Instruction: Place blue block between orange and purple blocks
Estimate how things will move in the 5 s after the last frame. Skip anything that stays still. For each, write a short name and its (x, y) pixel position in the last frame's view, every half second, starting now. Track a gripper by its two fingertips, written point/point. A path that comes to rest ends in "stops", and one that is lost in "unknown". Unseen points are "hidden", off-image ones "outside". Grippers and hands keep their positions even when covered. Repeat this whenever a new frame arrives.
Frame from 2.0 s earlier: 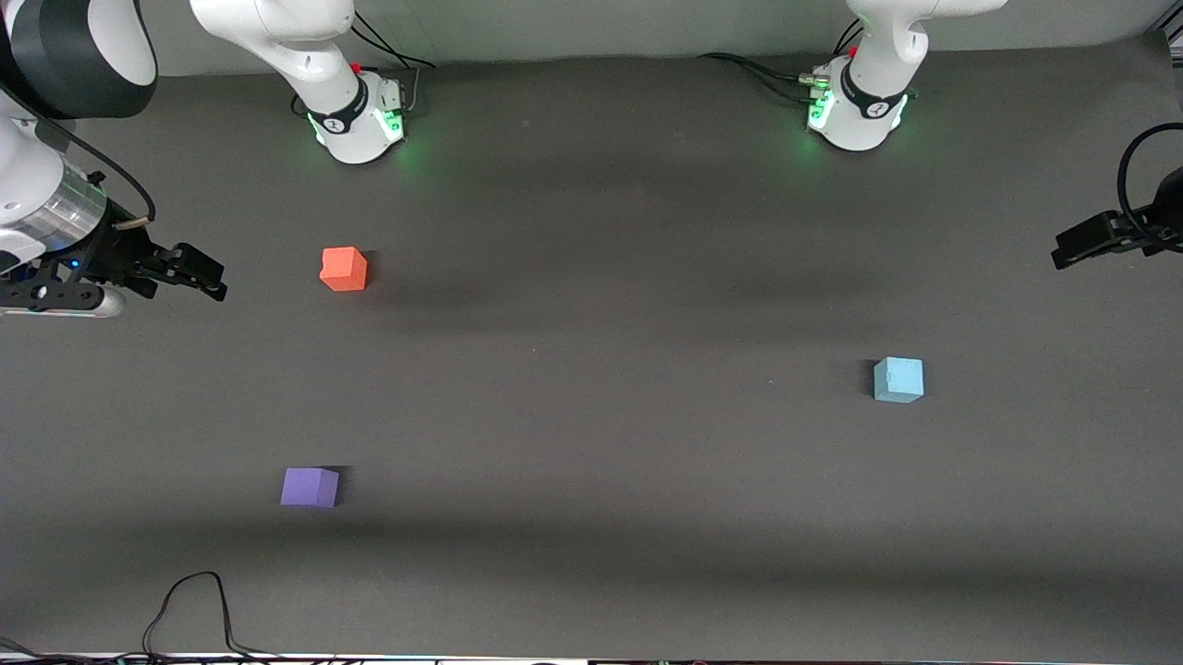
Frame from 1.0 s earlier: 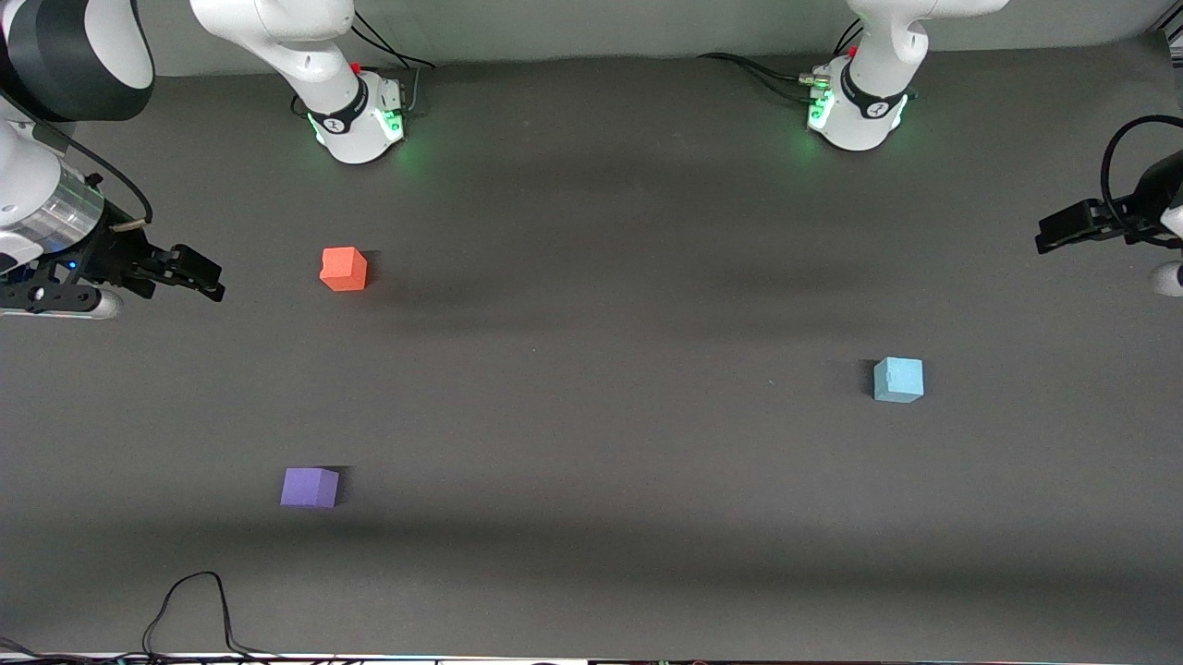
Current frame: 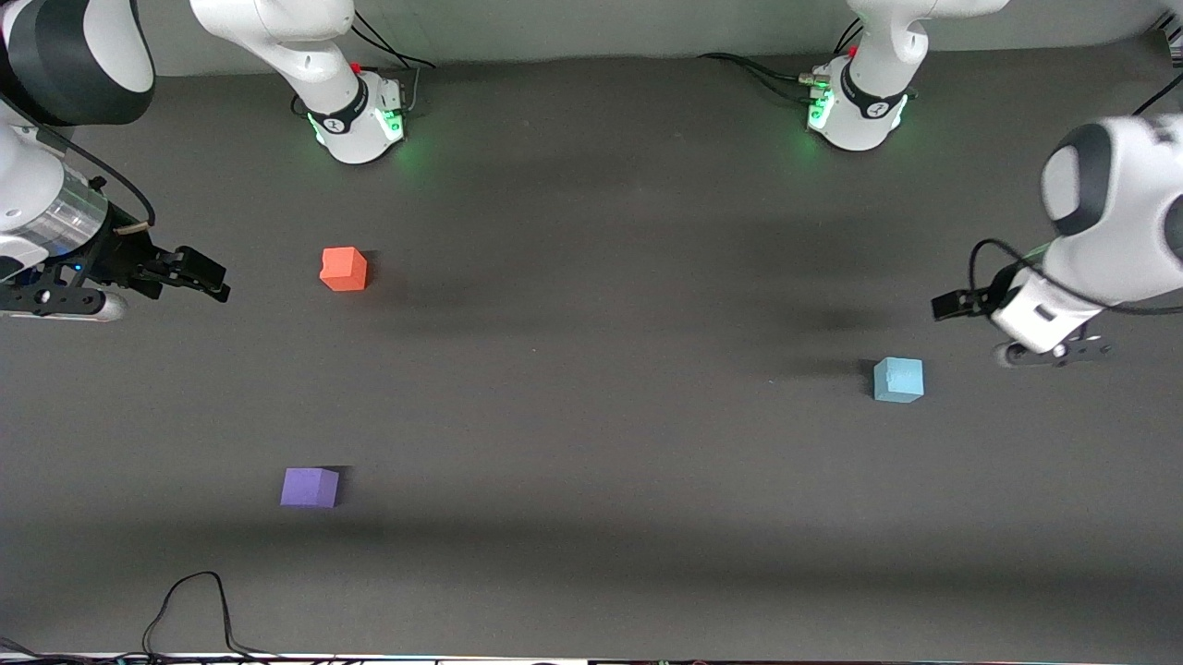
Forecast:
light blue block: (898, 379) (898, 379) (898, 380) (897, 382) (922, 373) (996, 302) (958, 260) hidden (553, 349) (548, 345) (543, 342)
robot's left gripper: (938, 316)/(998, 312) (893, 366)/(945, 362) (877, 371)/(927, 367) (874, 374)/(919, 371) (896, 375)/(926, 373) (978, 291)/(1015, 288) (974, 232)/(1016, 229) (726, 282)/(763, 272) (548, 332)/(578, 321) (527, 341)/(553, 329) (514, 346)/(560, 324)
robot's right gripper: (162, 293)/(224, 296) (155, 295)/(216, 299) (155, 296)/(216, 300) (157, 298)/(218, 302) (143, 298)/(204, 302) (138, 298)/(199, 302) (112, 297)/(173, 300) (121, 297)/(184, 296) (146, 300)/(205, 299) (155, 297)/(215, 294) (192, 313)/(248, 311)

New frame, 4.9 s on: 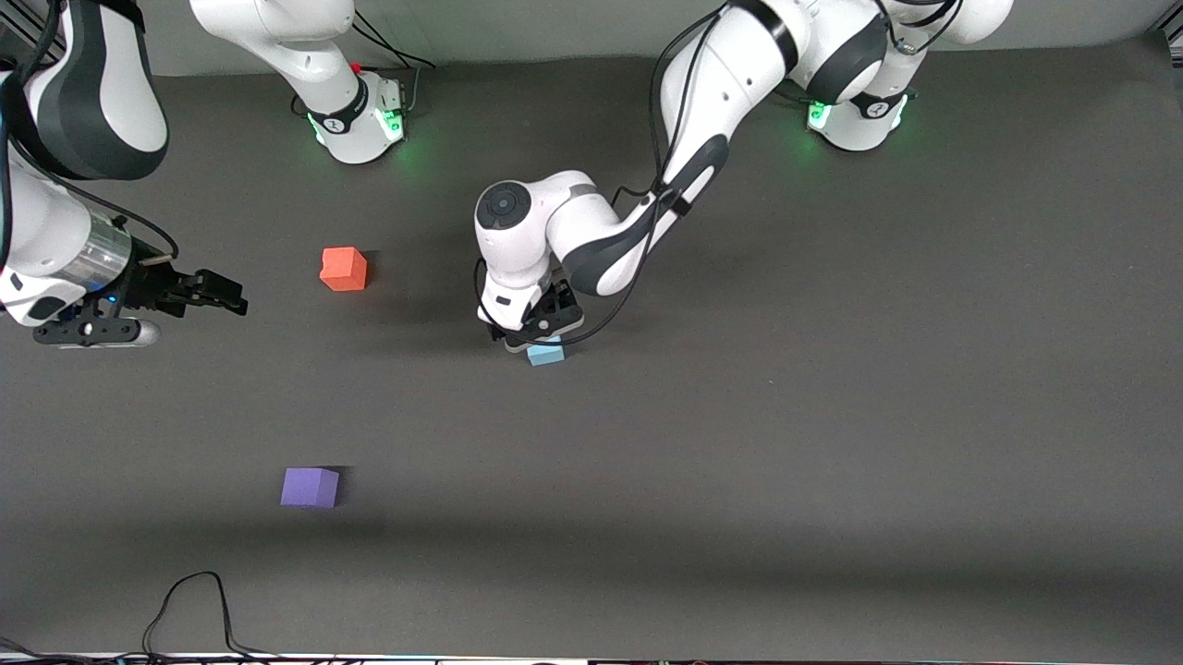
light blue block: (543, 342) (543, 342) (543, 342) (543, 342) hidden hidden (375, 371) (349, 369) (340, 375) stops
robot's left gripper: (512, 340)/(556, 321) (653, 378)/(710, 346) (959, 371)/(1030, 345) (1002, 315)/(1076, 293) (998, 278)/(1073, 259) (988, 267)/(1064, 249) (986, 263)/(1062, 246) stops
robot's right gripper: (186, 310)/(242, 308) (307, 332)/(364, 321) (457, 365)/(510, 354) (515, 359)/(563, 353) (526, 352)/(571, 348) (513, 355)/(541, 354) (363, 378)/(392, 380) (350, 373)/(376, 376) (328, 382)/(354, 383) (314, 384)/(357, 386) (271, 382)/(320, 384)

